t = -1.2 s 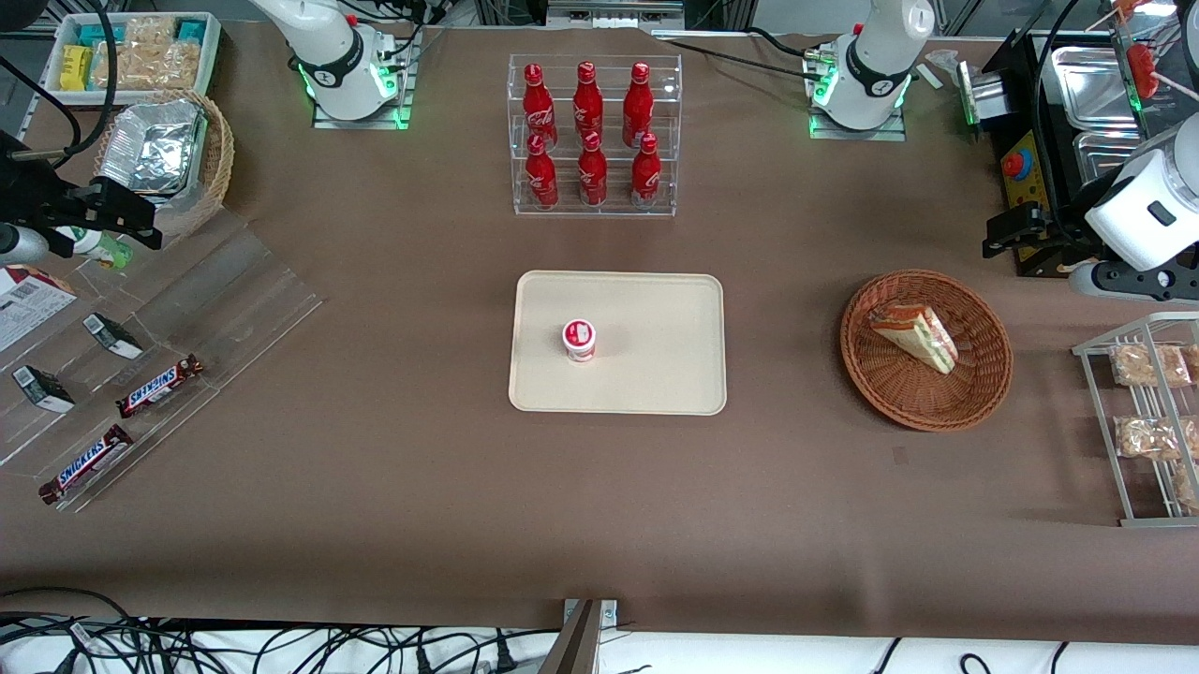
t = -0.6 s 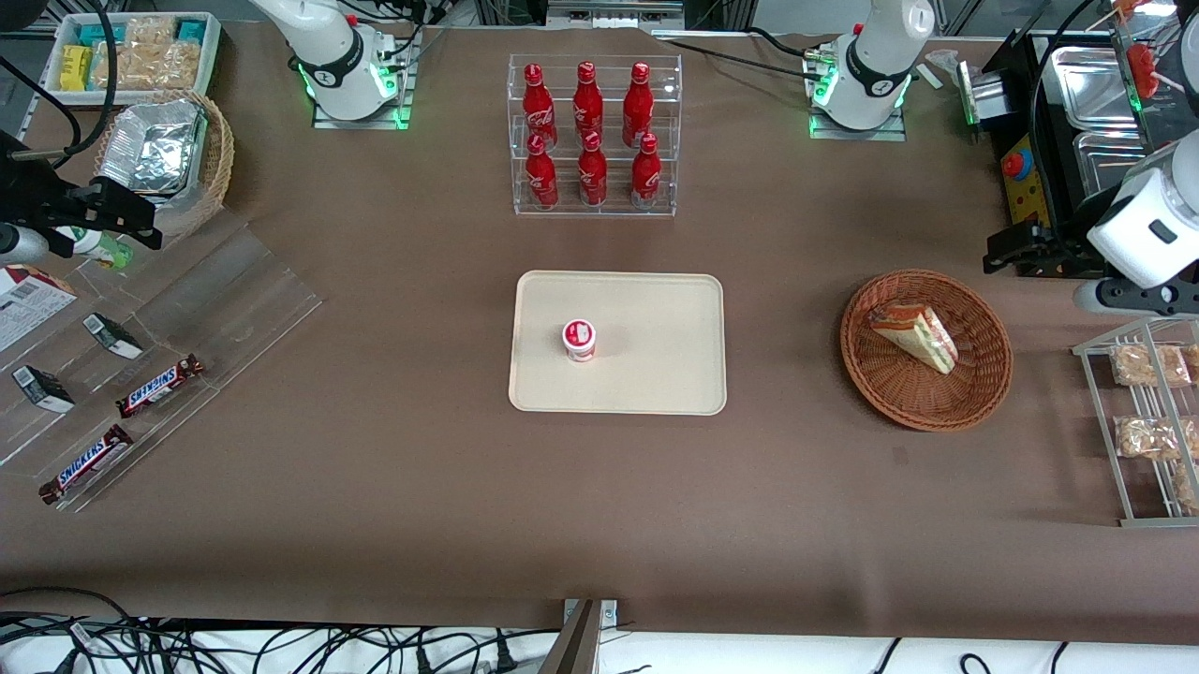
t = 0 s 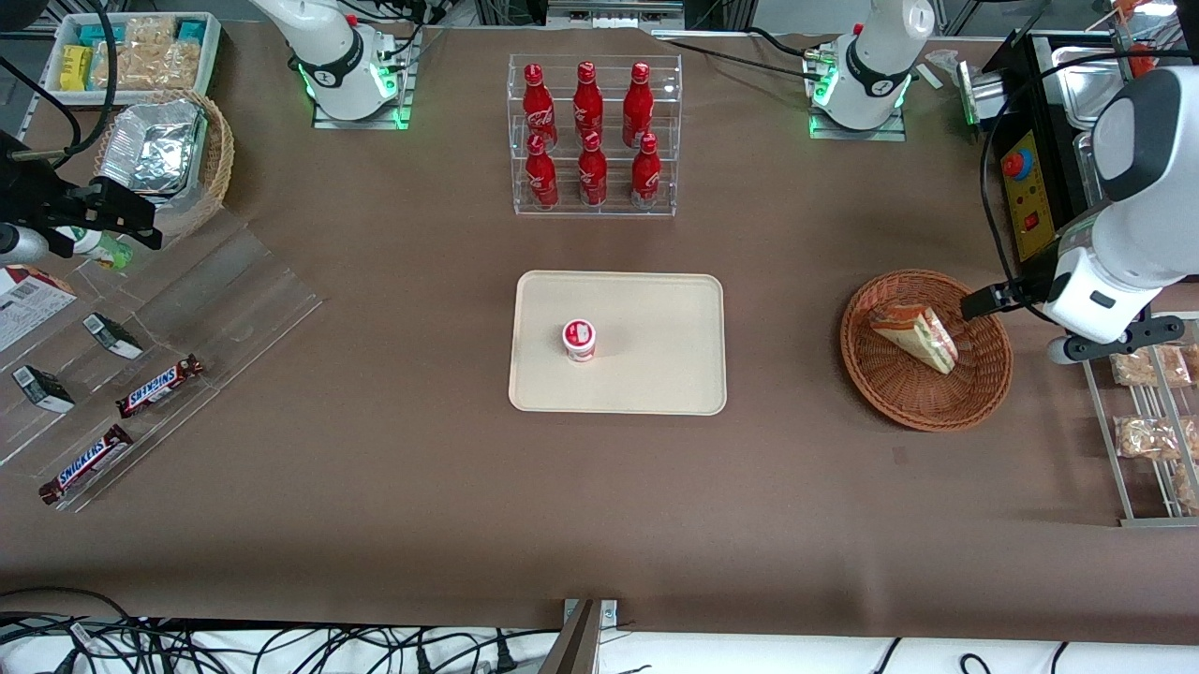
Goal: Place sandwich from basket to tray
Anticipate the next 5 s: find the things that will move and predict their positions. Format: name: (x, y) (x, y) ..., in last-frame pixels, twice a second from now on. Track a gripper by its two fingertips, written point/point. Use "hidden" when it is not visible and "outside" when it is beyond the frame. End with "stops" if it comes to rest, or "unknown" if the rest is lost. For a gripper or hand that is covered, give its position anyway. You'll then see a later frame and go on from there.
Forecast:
wrapped triangular sandwich: (916, 337) (916, 337) (916, 337) (916, 337) (916, 337) (916, 337) (919, 339) (938, 336) (974, 321) (973, 311) (934, 306)
gripper: (967, 315)/(1029, 299) (944, 335)/(989, 302) (924, 340)/(957, 304) (909, 345)/(937, 308) (904, 346)/(930, 309) (905, 341)/(921, 317) (909, 336)/(917, 325) (931, 329)/(938, 322) (971, 313)/(981, 306) (993, 294)/(1006, 291) (934, 288)/(948, 289)

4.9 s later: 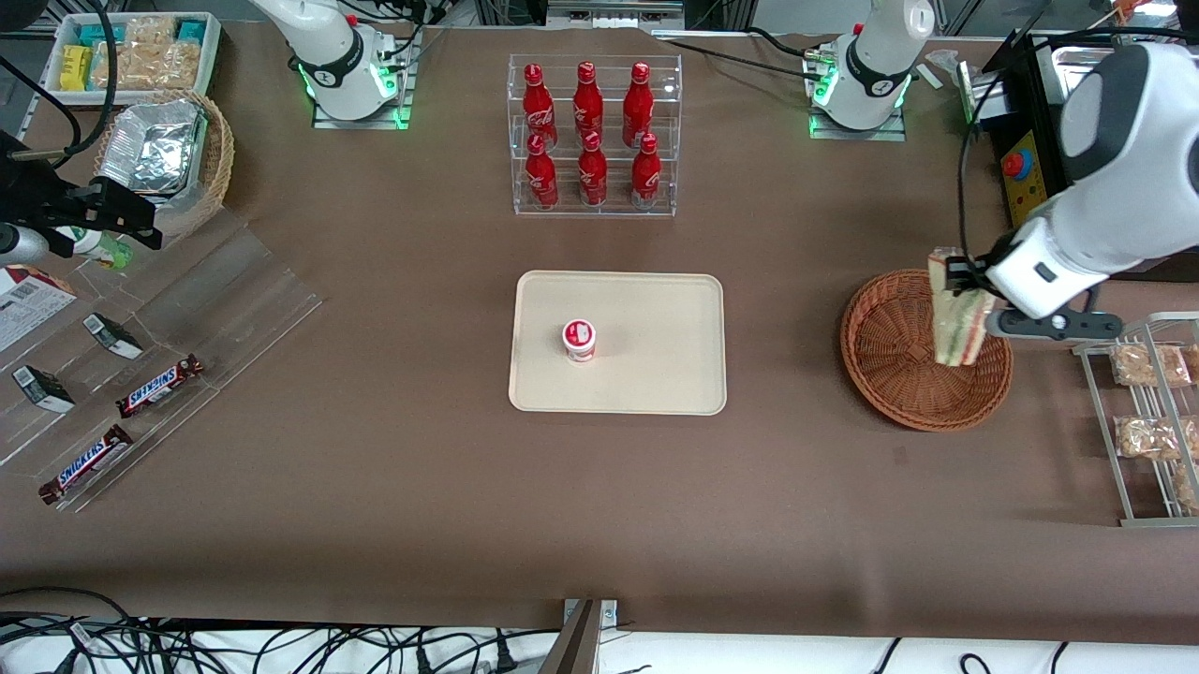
wrapped triangular sandwich: (957, 307) (851, 303) (779, 304) (739, 314) (699, 324) (677, 330) stops
gripper: (955, 290)/(969, 290) (848, 271)/(861, 274) (751, 275)/(763, 276) (699, 293)/(711, 293) (677, 304)/(688, 304) (673, 315)/(683, 315) (669, 316)/(686, 317) (654, 319)/(704, 320) (676, 338)/(732, 331) (755, 351)/(816, 333) (799, 354)/(860, 331)

